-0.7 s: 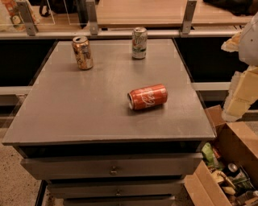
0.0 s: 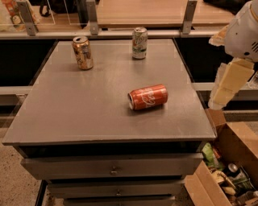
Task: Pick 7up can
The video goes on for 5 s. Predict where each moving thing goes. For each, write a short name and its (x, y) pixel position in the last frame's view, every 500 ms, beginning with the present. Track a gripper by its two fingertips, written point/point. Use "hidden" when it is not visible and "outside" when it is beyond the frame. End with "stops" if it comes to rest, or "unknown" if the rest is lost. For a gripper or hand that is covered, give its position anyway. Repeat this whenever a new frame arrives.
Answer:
robot gripper: (214, 107)/(210, 41) (196, 90)/(197, 35) (183, 77)/(188, 30) (173, 67)/(182, 28) (164, 61)/(176, 29) (157, 56)/(171, 30) (152, 56)/(166, 31) (147, 55)/(160, 32) (140, 53)/(154, 33) (134, 51)/(147, 33) (130, 48)/(140, 34)

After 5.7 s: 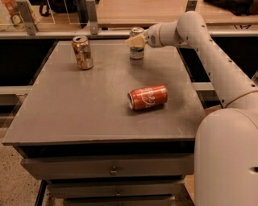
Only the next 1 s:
white and green 7up can: (137, 43) (138, 39) (144, 29)
robot gripper: (126, 43)/(133, 34) (127, 38)/(132, 33) (133, 27)/(138, 22)

